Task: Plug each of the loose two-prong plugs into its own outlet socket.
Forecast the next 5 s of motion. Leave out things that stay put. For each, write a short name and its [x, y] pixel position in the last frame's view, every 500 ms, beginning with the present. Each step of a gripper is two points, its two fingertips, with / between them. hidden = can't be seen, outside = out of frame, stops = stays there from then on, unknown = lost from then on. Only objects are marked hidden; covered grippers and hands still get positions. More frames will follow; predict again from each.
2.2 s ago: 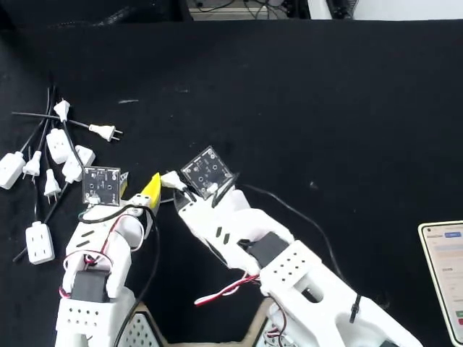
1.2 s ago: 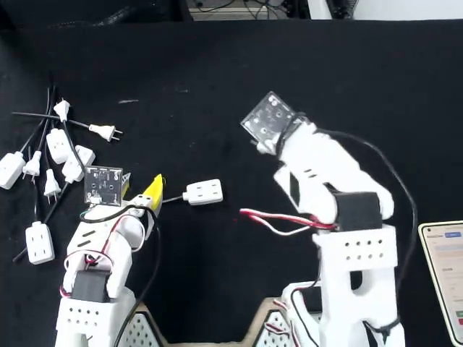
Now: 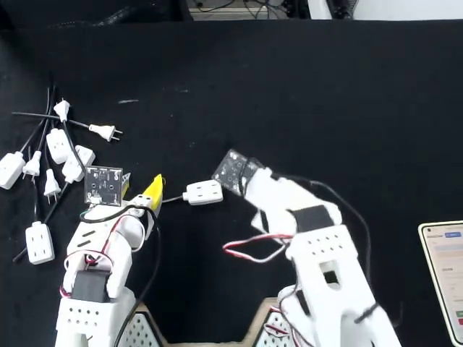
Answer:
white two-prong plug with black cord: hidden [258, 189] [258, 189] hidden hidden hidden hidden hidden hidden hidden [178, 200]
left gripper: [131, 173]/[161, 173] [131, 173]/[161, 173] [131, 173]/[161, 173] [131, 173]/[161, 173] [131, 173]/[161, 173] [131, 173]/[161, 173] [121, 173]/[150, 173] [125, 172]/[153, 173] [127, 172]/[155, 173] stops
right gripper: [258, 204]/[266, 195] [256, 202]/[266, 184] [261, 197]/[267, 185] [249, 193]/[254, 184] [226, 190]/[231, 182] [203, 188]/[208, 181] [174, 195]/[179, 189] [168, 199]/[173, 192] [173, 201]/[178, 195] [179, 204]/[184, 198] [190, 204]/[195, 198]

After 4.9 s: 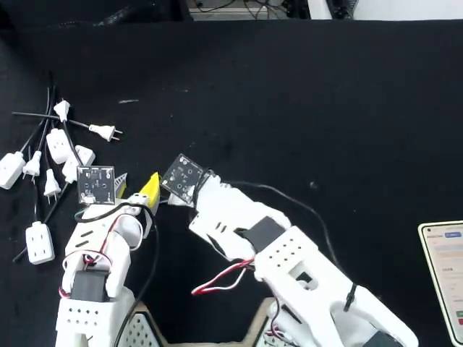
white two-prong plug with black cord: [178, 200] hidden hidden [247, 171] [261, 171] [263, 171] [263, 171] hidden hidden hidden hidden
left gripper: [127, 173]/[157, 172] [133, 174]/[163, 174] [137, 174]/[167, 175] [136, 174]/[166, 175] [136, 174]/[166, 175] [136, 174]/[166, 175] [136, 174]/[166, 175] [136, 174]/[166, 175] [130, 173]/[160, 173] [123, 173]/[153, 171] [124, 173]/[153, 171]
right gripper: [184, 207]/[190, 201] [213, 194]/[219, 189] [243, 181]/[249, 175] [279, 176]/[286, 170] [278, 174]/[289, 164] [260, 176]/[274, 160] [258, 173]/[263, 166] [242, 176]/[247, 168] [199, 181]/[204, 175] [170, 186]/[176, 180] [165, 192]/[171, 186]

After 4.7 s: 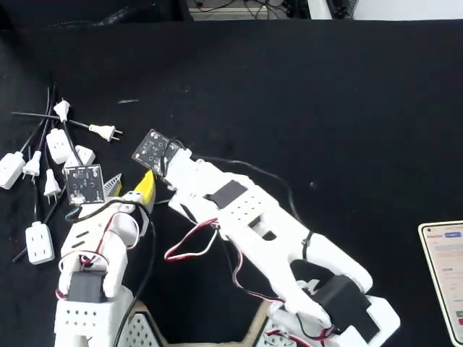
white two-prong plug with black cord: hidden hidden [169, 194] [170, 198] [172, 199] [172, 199] [173, 199] [175, 199] hidden [198, 266] hidden
left gripper: [122, 173]/[151, 170] [126, 174]/[155, 172] [126, 172]/[155, 172] [126, 172]/[156, 171] [125, 172]/[155, 171] [126, 172]/[156, 171] [127, 172]/[157, 171] [132, 174]/[162, 175] [125, 176]/[155, 176] [83, 182]/[110, 171] [52, 194]/[74, 173]
right gripper: [167, 187]/[173, 181] [164, 195]/[170, 189] [166, 199]/[172, 193] [167, 207]/[174, 201] [166, 205]/[173, 200] [166, 205]/[173, 200] [166, 205]/[173, 199] [165, 201]/[175, 193] [180, 195]/[196, 183] [196, 219]/[213, 205] [184, 261]/[196, 249]

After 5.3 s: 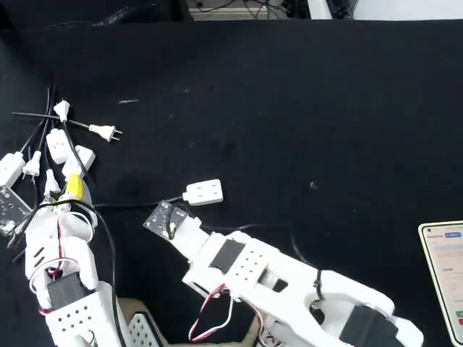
white two-prong plug with black cord: hidden hidden hidden [187, 243] [185, 238] [158, 211] [157, 187] [156, 193] [157, 198] [157, 203] [158, 205]
left gripper: [52, 194]/[74, 173] [59, 189]/[83, 170] [69, 183]/[95, 167] [71, 182]/[98, 167] [71, 182]/[98, 167] [77, 181]/[103, 168] [101, 178]/[129, 168] [110, 174]/[138, 170] [112, 174]/[141, 170] stops
right gripper: [190, 266]/[196, 259] [182, 231]/[188, 225] [176, 205]/[182, 199] [184, 245]/[190, 239] [182, 241]/[187, 233] [157, 215]/[163, 208] [153, 193]/[160, 187] [153, 198]/[159, 192] [152, 204]/[159, 198] [152, 209]/[158, 203] [152, 210]/[159, 203]

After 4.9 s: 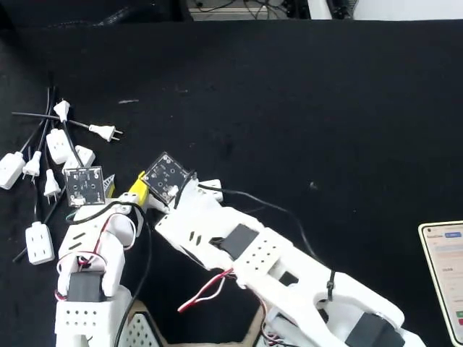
white two-prong plug with black cord: [158, 205] [161, 206] [162, 204] [165, 193] [165, 191] [164, 193] [164, 193] [162, 194] [162, 198] [159, 208] [160, 206]
left gripper: [114, 174]/[144, 171] [116, 173]/[145, 170] [120, 174]/[150, 172] [113, 173]/[143, 170] [111, 173]/[142, 169] [112, 171]/[143, 166] [112, 171]/[142, 166] [107, 170]/[137, 165] [107, 169]/[137, 164] [117, 172]/[147, 170] [117, 174]/[148, 173]
right gripper: [152, 210]/[158, 203] [154, 210]/[161, 204] [155, 208]/[162, 202] [157, 199]/[165, 192] [158, 196]/[165, 191] [156, 198]/[164, 192] [156, 198]/[164, 192] [156, 200]/[163, 193] [156, 204]/[163, 197] [153, 212]/[160, 206] [153, 212]/[160, 205]

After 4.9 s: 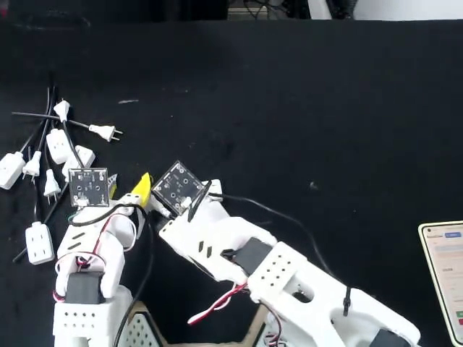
white two-prong plug with black cord: [160, 207] [161, 205] [162, 204] [163, 202] [163, 202] [163, 202] [163, 202] [163, 202] [179, 191] hidden hidden
left gripper: [117, 174]/[148, 173] [117, 174]/[148, 173] [117, 175]/[148, 173] [117, 175]/[148, 173] [117, 175]/[148, 173] [116, 173]/[147, 172] [117, 174]/[147, 172] [117, 175]/[148, 173] [102, 176]/[131, 170] [115, 182]/[143, 179] [128, 187]/[154, 187]
right gripper: [153, 212]/[160, 205] [154, 210]/[161, 204] [155, 209]/[162, 203] [156, 207]/[163, 202] [155, 207]/[163, 201] [155, 206]/[163, 200] [155, 206]/[163, 200] [155, 206]/[163, 200] [171, 196]/[179, 190] [182, 188]/[189, 182] [193, 180]/[200, 175]

